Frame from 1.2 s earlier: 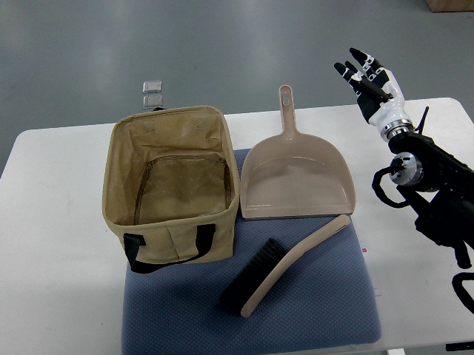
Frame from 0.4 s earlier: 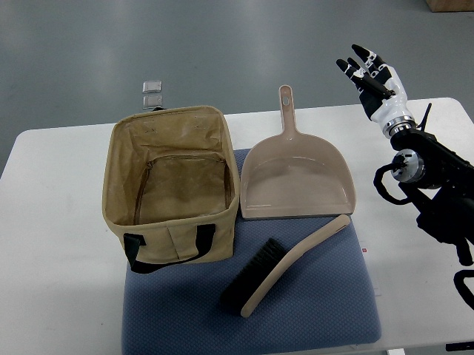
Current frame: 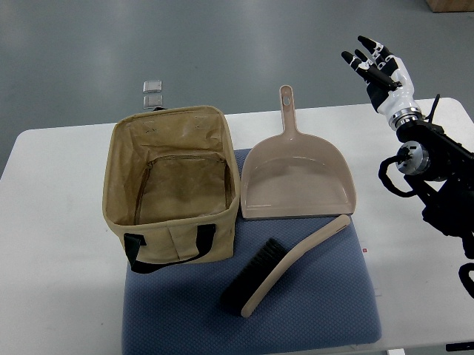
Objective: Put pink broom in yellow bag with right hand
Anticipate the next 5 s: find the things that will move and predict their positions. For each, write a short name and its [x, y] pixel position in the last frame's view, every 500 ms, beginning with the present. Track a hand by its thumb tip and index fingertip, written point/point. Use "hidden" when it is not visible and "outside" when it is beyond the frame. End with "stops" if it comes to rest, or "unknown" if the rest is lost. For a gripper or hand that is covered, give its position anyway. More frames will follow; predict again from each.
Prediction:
pink hand broom with black bristles: [278, 267] [278, 267] [278, 267] [278, 267] [278, 267] [278, 267] [278, 267] [279, 267] [284, 262] [296, 234] [278, 193]
white and black robot hand: [358, 70]/[343, 53] [321, 50]/[335, 24] [301, 134]/[285, 102] [312, 180]/[289, 156] [322, 226]/[294, 209] [323, 245]/[296, 232] [318, 245]/[294, 235] [314, 242]/[294, 236] [316, 233]/[299, 230] [332, 205]/[316, 200] [316, 163]/[301, 158]

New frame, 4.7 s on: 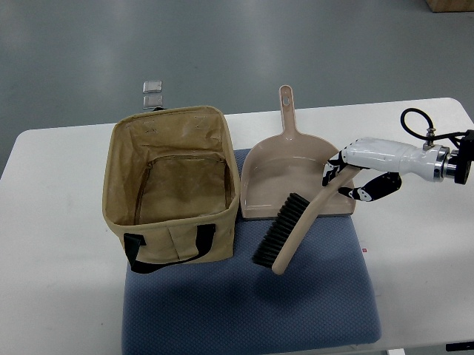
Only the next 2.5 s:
pink hand broom with black bristles: [301, 219] [261, 175] [220, 131] [188, 103] [186, 142] [184, 182]
white and black robot hand: [339, 190]/[324, 185] [300, 144]/[285, 138] [261, 98]/[245, 92] [230, 63]/[214, 54] [233, 73]/[216, 50] [236, 82]/[219, 47]

